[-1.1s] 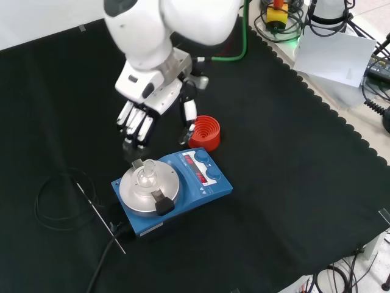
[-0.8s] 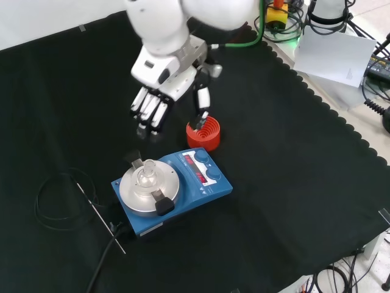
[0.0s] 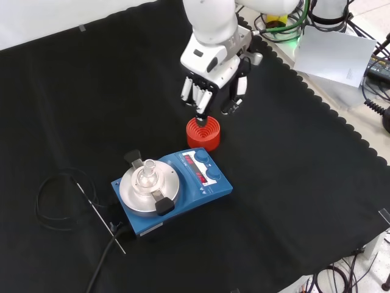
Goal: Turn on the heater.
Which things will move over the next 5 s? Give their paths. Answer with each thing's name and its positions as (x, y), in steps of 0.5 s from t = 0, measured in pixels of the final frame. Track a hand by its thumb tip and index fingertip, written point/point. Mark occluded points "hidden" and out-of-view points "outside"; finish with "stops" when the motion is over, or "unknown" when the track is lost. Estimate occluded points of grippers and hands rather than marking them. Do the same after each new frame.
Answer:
white five-fingered robot hand: (224, 112)/(201, 123) (232, 118)/(211, 134) (236, 126)/(213, 146) (236, 130)/(213, 154) (237, 133)/(216, 160) (239, 136)/(219, 163) (238, 138)/(218, 165) (236, 140)/(216, 166) (234, 141)/(214, 168) stops

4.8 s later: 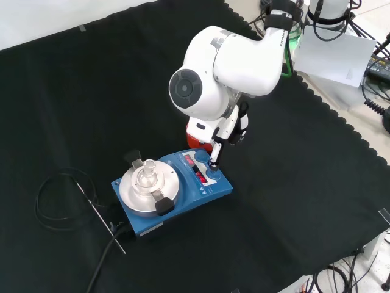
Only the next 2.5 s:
white five-fingered robot hand: (233, 143)/(214, 169) (233, 143)/(214, 170) (232, 143)/(213, 170) (230, 144)/(211, 169) (227, 142)/(210, 167) (224, 136)/(205, 161)

